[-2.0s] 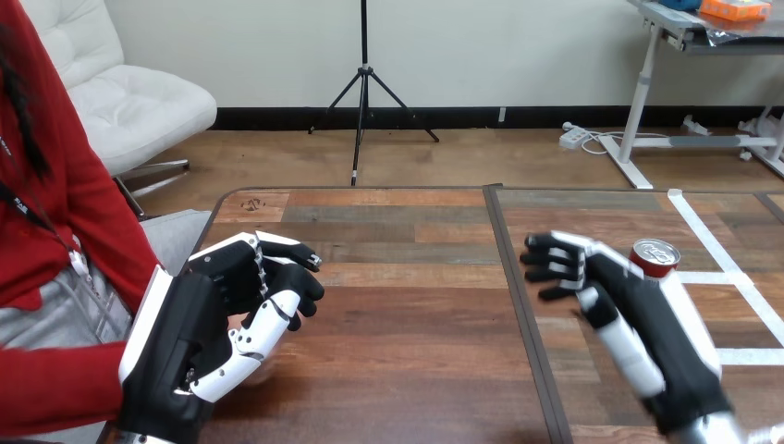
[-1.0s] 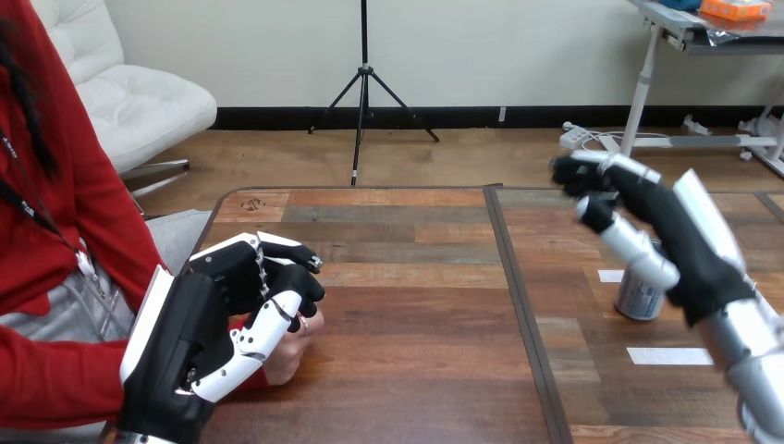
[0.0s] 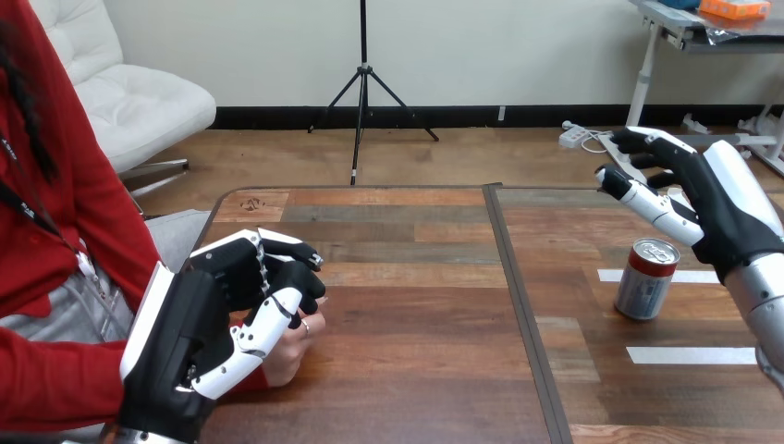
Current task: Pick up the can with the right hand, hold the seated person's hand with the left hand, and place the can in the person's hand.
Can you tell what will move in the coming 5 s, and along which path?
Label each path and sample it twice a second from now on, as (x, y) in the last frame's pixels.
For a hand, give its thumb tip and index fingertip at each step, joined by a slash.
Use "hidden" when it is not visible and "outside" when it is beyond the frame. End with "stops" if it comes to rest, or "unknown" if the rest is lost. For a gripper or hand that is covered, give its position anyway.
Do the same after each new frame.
right robot hand: (599, 173)/(610, 137) (594, 182)/(616, 150) (593, 187)/(623, 158) (592, 197)/(628, 171) (594, 219)/(634, 188) (598, 244)/(643, 204) (601, 264)/(650, 217) (604, 278)/(649, 227) (606, 286)/(648, 231) (609, 291)/(645, 233) (611, 292)/(639, 234)

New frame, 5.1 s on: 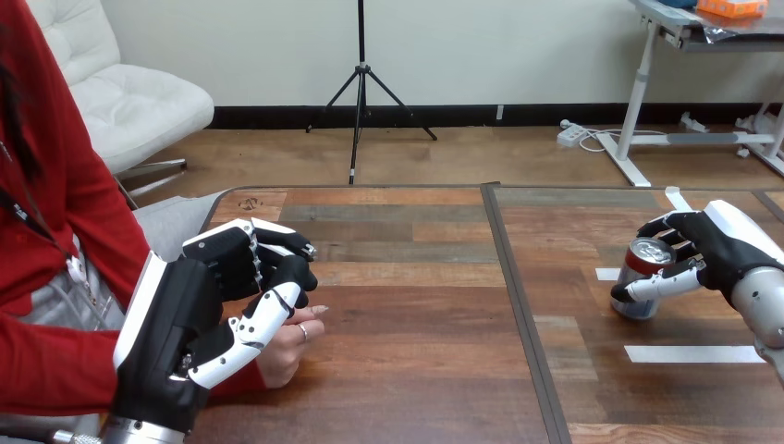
red and silver can: (643, 280) (641, 286) (639, 291) (639, 294) (638, 296) (634, 297) (622, 296) (612, 283) (606, 265) (615, 255) (619, 264)
left robot hand: (299, 260) (298, 260) (297, 260) (294, 259) (293, 259) (298, 265) (312, 300) (314, 335) (307, 364) (296, 368) (289, 374)
right robot hand: (611, 292)/(638, 234) (614, 289)/(636, 240) (616, 287)/(633, 245) (613, 287)/(633, 248) (612, 289)/(631, 251) (607, 290)/(626, 252) (597, 290)/(615, 250) (589, 279)/(606, 238) (583, 261)/(599, 221) (590, 254)/(606, 212) (594, 262)/(609, 221)

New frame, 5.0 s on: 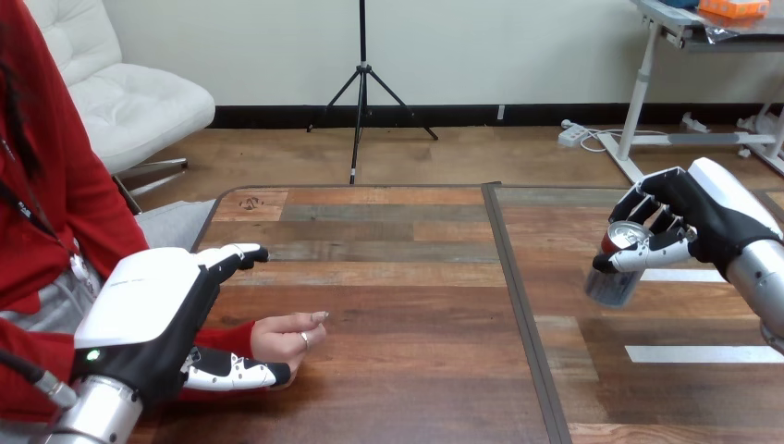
left robot hand: (289, 374) (277, 385) (261, 404) (249, 410) (248, 405) (249, 398) (250, 391) (254, 384) (254, 380) (253, 377) (251, 373)
human hand: (328, 314)/(322, 331) (327, 318)/(321, 334) (333, 323)/(326, 337) (342, 324)/(332, 339) (356, 335)/(341, 348) (363, 341)/(347, 354) (367, 345)/(351, 357) (370, 345)/(352, 357) (369, 341)/(353, 354) (367, 337)/(353, 351) (365, 331)/(352, 346)

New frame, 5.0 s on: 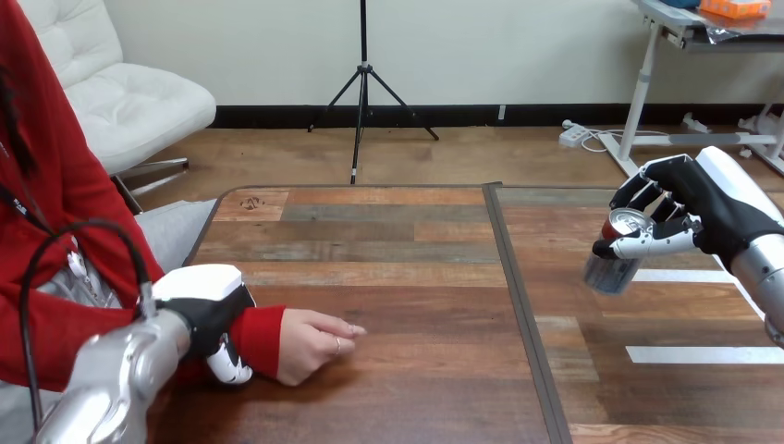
left robot hand: (251, 373) (249, 370) (249, 370) (249, 371) (249, 374) (249, 381) (249, 392) (249, 401) (250, 396) (255, 386) (257, 387)
human hand: (365, 331)/(352, 346) (359, 318)/(348, 334) (360, 319)/(349, 335) (360, 320)/(349, 335) (358, 318)/(347, 334) (353, 315)/(344, 332) (350, 318)/(342, 337) (351, 326)/(344, 344) (352, 318)/(350, 336) (353, 299)/(364, 316) (352, 293)/(388, 331)

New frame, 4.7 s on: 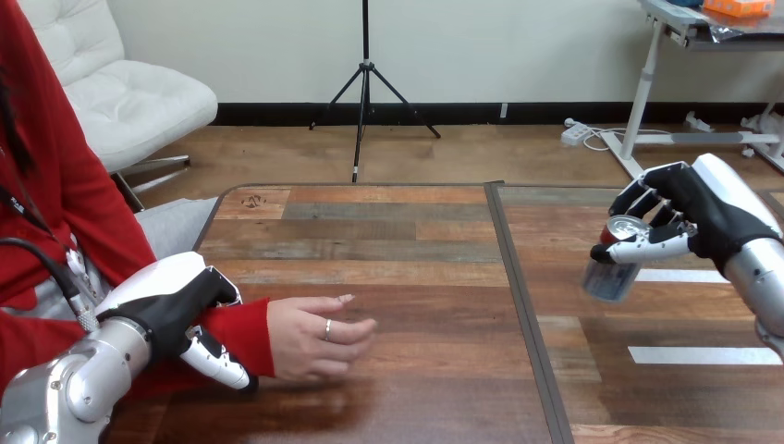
red and silver can: (616, 258) (599, 262) (583, 265) (566, 270) (549, 275) (534, 281) (530, 283) (532, 285) (532, 286) stops
left robot hand: (256, 386) (257, 388) (256, 389) (259, 387) (263, 384) (271, 378) (277, 370) (283, 363) (288, 359) stops
right robot hand: (590, 253)/(609, 213) (575, 256)/(593, 217) (559, 259)/(576, 221) (542, 263)/(558, 226) (525, 268)/(541, 231) (510, 272)/(526, 237) (506, 276)/(522, 239) (507, 277)/(523, 240) (507, 277)/(523, 242) (505, 280)/(521, 243) (501, 282)/(517, 245)
human hand: (354, 297)/(376, 323) (350, 291)/(396, 337) (347, 292)/(396, 345) (347, 290)/(396, 339) (347, 287)/(397, 333) (352, 282)/(403, 326) (355, 277)/(407, 319) (361, 270)/(412, 310) (366, 266)/(416, 308) (369, 264)/(419, 304) (372, 264)/(421, 304)

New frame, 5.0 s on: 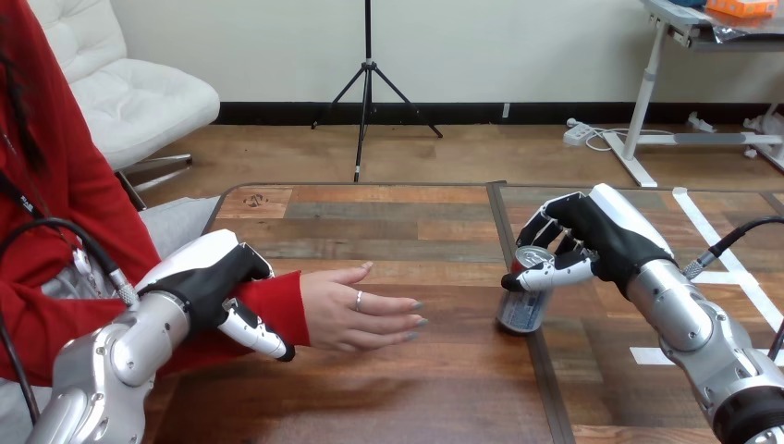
red and silver can: (527, 289) (518, 291) (505, 288) (493, 282) (482, 271) (472, 259) (465, 252) (459, 250) (453, 248) (439, 237) (426, 223)
left robot hand: (293, 356) (295, 356) (298, 354) (300, 352) (304, 349) (311, 345) (320, 341) (332, 335) (344, 329) (350, 324) (352, 322)
right robot hand: (501, 282)/(517, 245) (494, 283)/(508, 247) (481, 280)/(495, 243) (468, 275)/(483, 238) (457, 263)/(472, 226) (448, 252)/(463, 215) (441, 245)/(457, 208) (434, 242)/(450, 206) (426, 239)/(443, 204) (411, 230)/(428, 194) (397, 217)/(415, 179)
human hand: (372, 264)/(421, 304) (374, 264)/(424, 304) (375, 261)/(425, 302) (377, 260)/(427, 300) (380, 257)/(430, 296) (385, 251)/(437, 290) (391, 244)/(446, 283) (398, 235)/(456, 274) (405, 227)/(467, 265) (409, 225)/(471, 258) (405, 217)/(466, 246)

